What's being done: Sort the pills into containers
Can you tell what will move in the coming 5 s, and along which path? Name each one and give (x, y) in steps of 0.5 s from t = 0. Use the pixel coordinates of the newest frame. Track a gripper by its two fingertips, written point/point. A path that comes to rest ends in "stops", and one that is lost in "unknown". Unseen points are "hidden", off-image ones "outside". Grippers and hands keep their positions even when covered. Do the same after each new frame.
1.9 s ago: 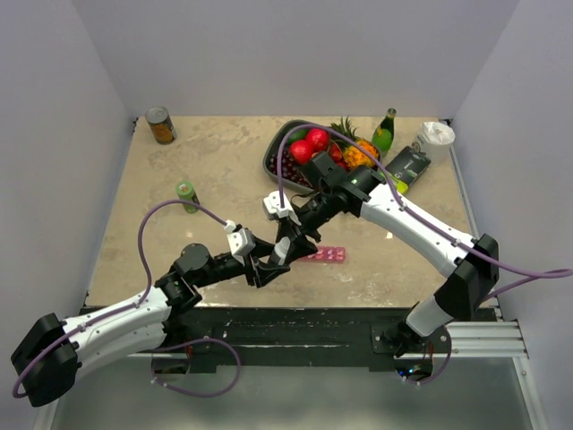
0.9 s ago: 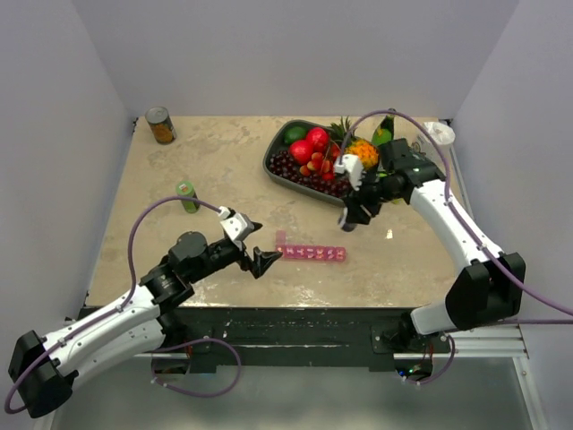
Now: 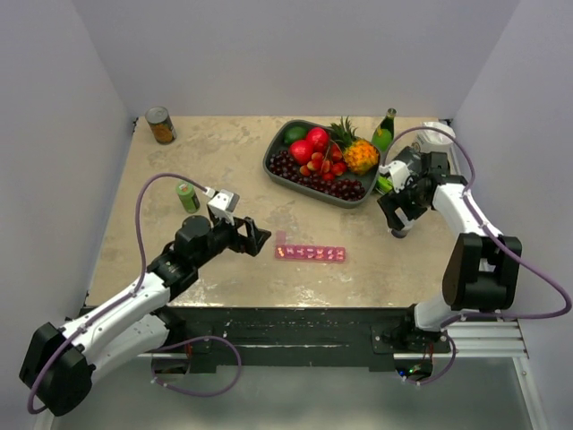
robot's left gripper: (244, 220)/(269, 232) (244, 221)/(265, 224) (244, 220)/(264, 223) (249, 223)/(267, 226) (256, 222)/(268, 222) (263, 222)/(271, 222) (275, 224)/(280, 225) (282, 230)/(283, 230) (283, 240)/(283, 240) (283, 241)/(283, 241) (283, 232)/(283, 232)
robot's right gripper: (390, 225)/(411, 207) (361, 232)/(366, 202) (322, 267)/(315, 236) (314, 277)/(309, 246) (313, 272)/(311, 242) (316, 270)/(315, 241) (317, 269)/(316, 247) (316, 261)/(316, 248) stops

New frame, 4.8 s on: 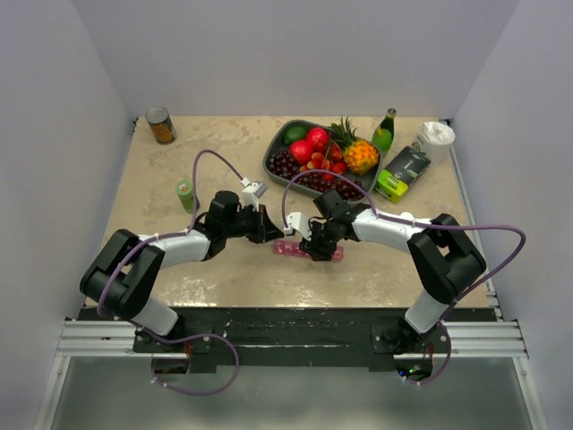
robot's left gripper: (283, 234)/(283, 234) (280, 241)/(280, 241) (279, 240)/(279, 240) (282, 237)/(282, 237) (283, 241)/(283, 241) (278, 235)/(278, 235) (277, 254)/(277, 254) (271, 250)/(271, 250) (284, 223)/(284, 223) (278, 251)/(278, 251) (273, 240)/(273, 240)

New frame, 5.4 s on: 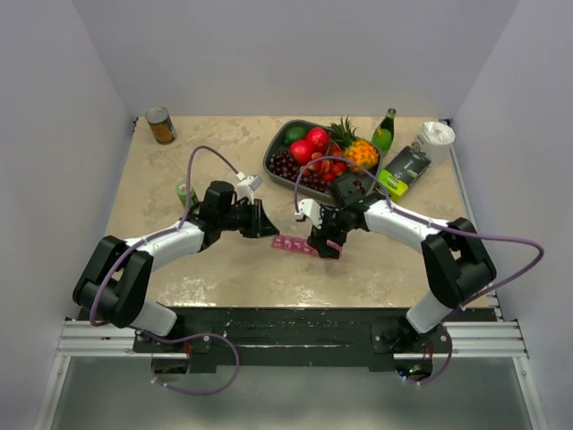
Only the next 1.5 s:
robot's left gripper: (277, 232)/(278, 232) (292, 239)/(293, 239) stops
robot's right gripper: (320, 256)/(324, 233) (310, 243)/(310, 240) (307, 244)/(307, 241) (301, 249)/(301, 247)

